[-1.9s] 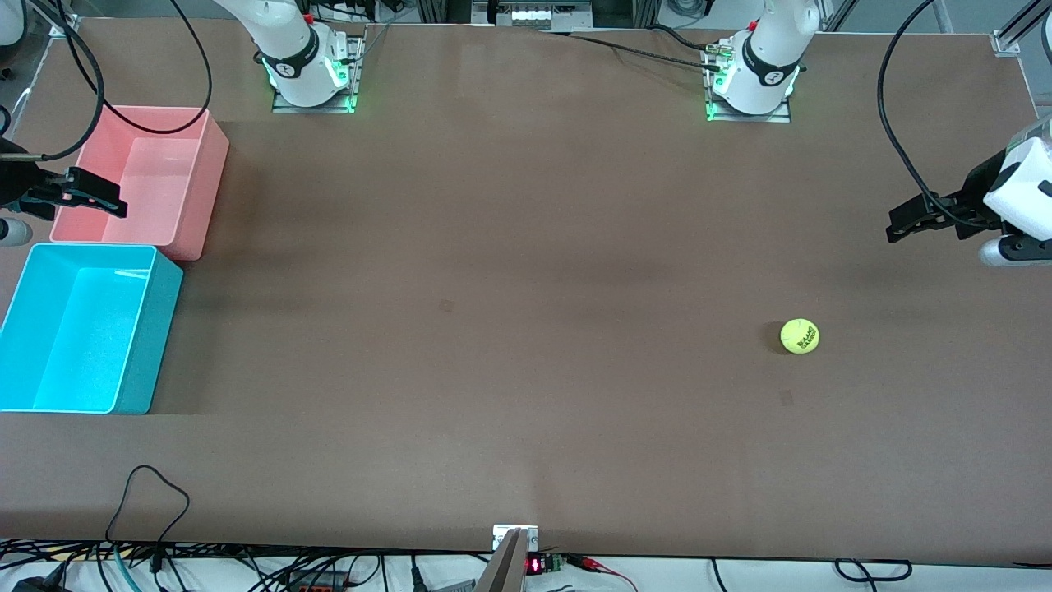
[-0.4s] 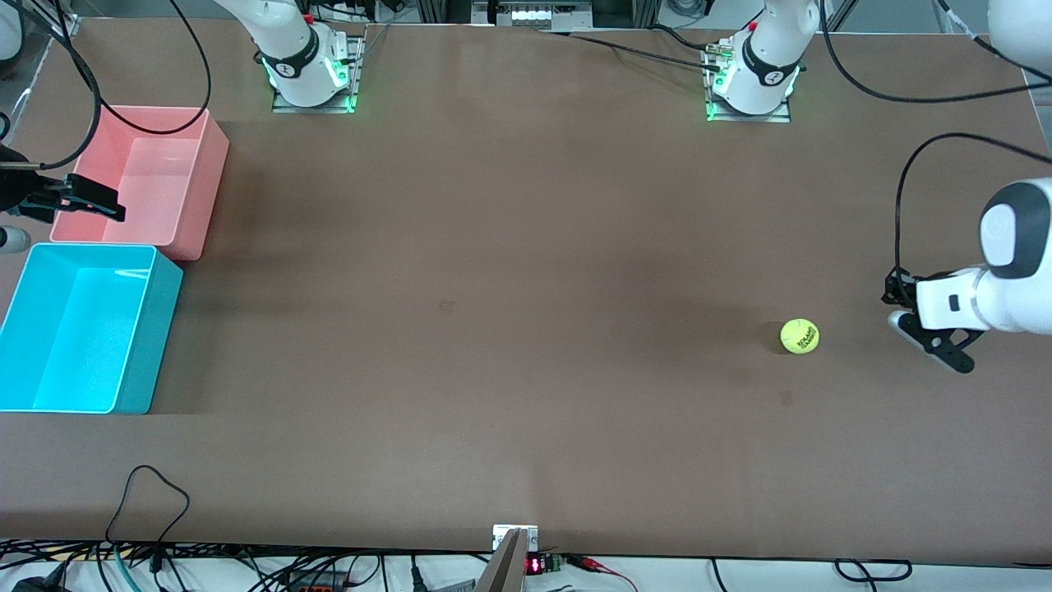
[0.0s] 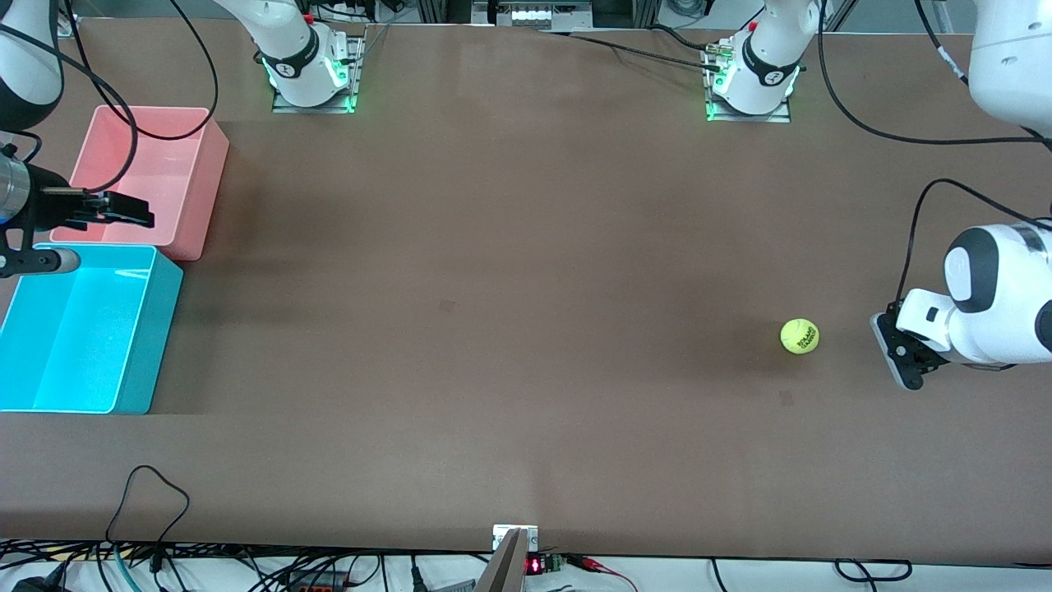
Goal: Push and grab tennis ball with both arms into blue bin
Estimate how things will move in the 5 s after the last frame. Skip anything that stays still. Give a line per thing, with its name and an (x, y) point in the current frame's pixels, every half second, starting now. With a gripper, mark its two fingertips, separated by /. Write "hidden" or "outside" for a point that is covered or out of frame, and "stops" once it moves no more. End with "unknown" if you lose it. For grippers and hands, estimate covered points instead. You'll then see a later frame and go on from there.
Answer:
yellow-green tennis ball: (799, 335) (799, 335) (799, 335) (717, 319) (573, 287) (431, 254) (344, 233) (327, 230) (328, 235) stops
robot's left gripper: (882, 337)/(883, 338) (873, 353)/(873, 353) (876, 350)/(876, 351) (765, 345)/(765, 345) (767, 347)/(767, 348) (839, 358)/(839, 358) (864, 371)/(865, 371) (866, 370)/(866, 370) (877, 370)/(878, 371) (875, 337)/(876, 337) (877, 300)/(904, 306)
robot's right gripper: (89, 225)/(150, 222) (147, 248)/(203, 242) (202, 269)/(251, 262) (230, 274)/(276, 266) (239, 278)/(284, 270) (263, 248)/(306, 240) (285, 222)/(325, 213) (286, 224)/(326, 216) (284, 233)/(324, 225) (273, 248)/(316, 238) (303, 243)/(344, 230)

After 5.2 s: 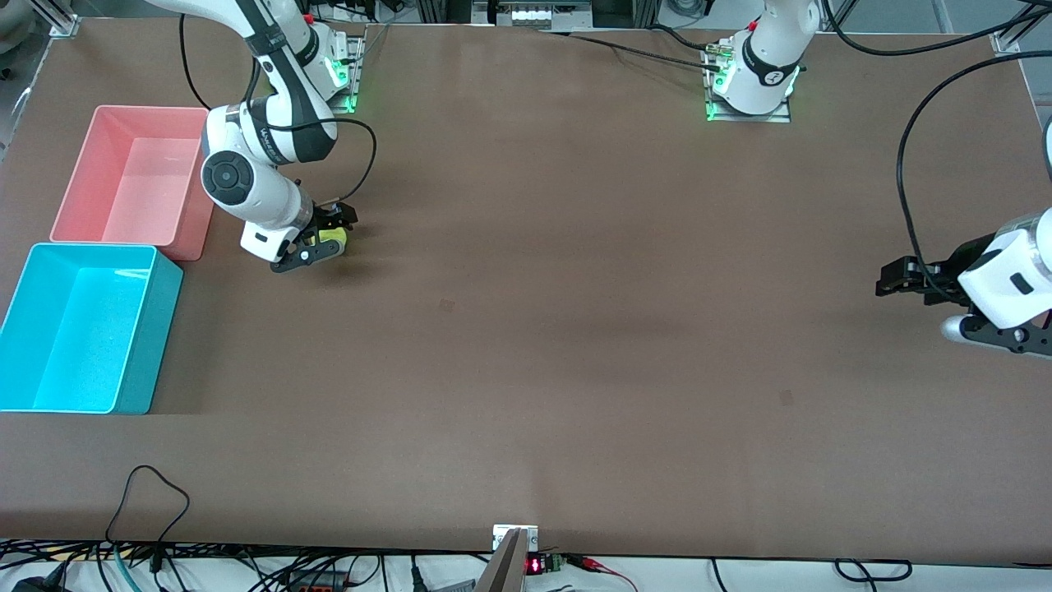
yellow-green tennis ball: (330, 240) (330, 240) (330, 240) (330, 240) (330, 240) (324, 243) (301, 257) (182, 269) (141, 272) (118, 273) (109, 274)
robot's left gripper: (879, 290)/(920, 298) (908, 287)/(971, 287) (918, 281)/(985, 277) (911, 264)/(977, 261) (902, 251)/(966, 248) (893, 238)/(957, 236) (896, 232)/(960, 230) (893, 232)/(957, 230) (891, 232)/(956, 230) (885, 231)/(949, 231) (882, 230)/(947, 230)
robot's right gripper: (307, 242)/(348, 227) (300, 255)/(340, 240) (305, 255)/(344, 240) (307, 253)/(346, 238) (309, 252)/(345, 237) (315, 250)/(341, 239) (290, 265)/(319, 256) (177, 281)/(210, 273) (91, 278)/(126, 269) (88, 288)/(122, 280) (101, 282)/(132, 274)

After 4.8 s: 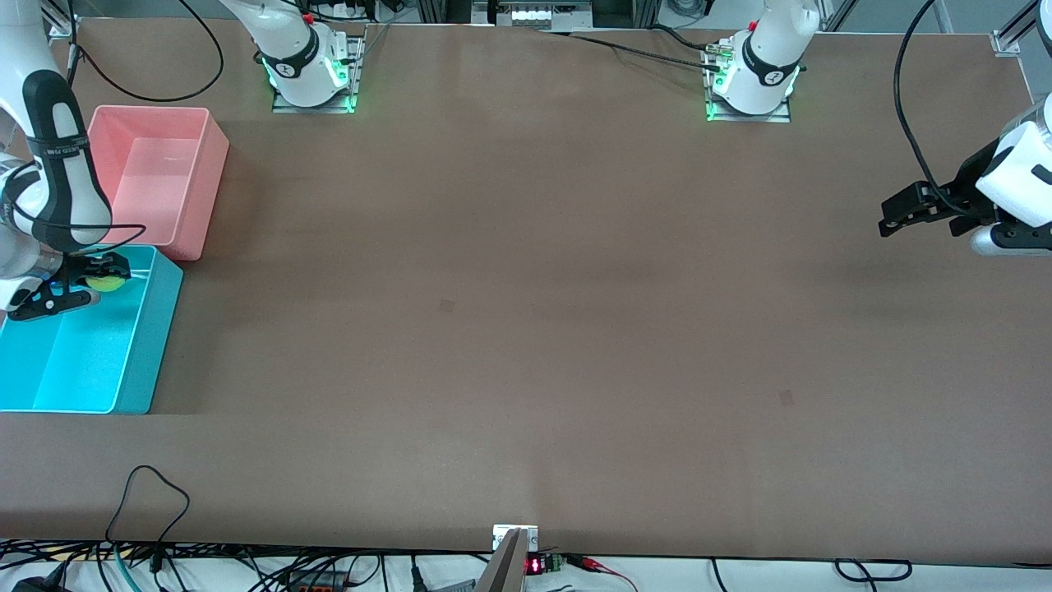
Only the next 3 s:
robot's right gripper: (95, 283)/(127, 275) (104, 284)/(136, 277) (91, 291)/(137, 280) (58, 307)/(112, 293) (78, 275)/(136, 260) (121, 232)/(183, 221) (108, 220)/(172, 211)

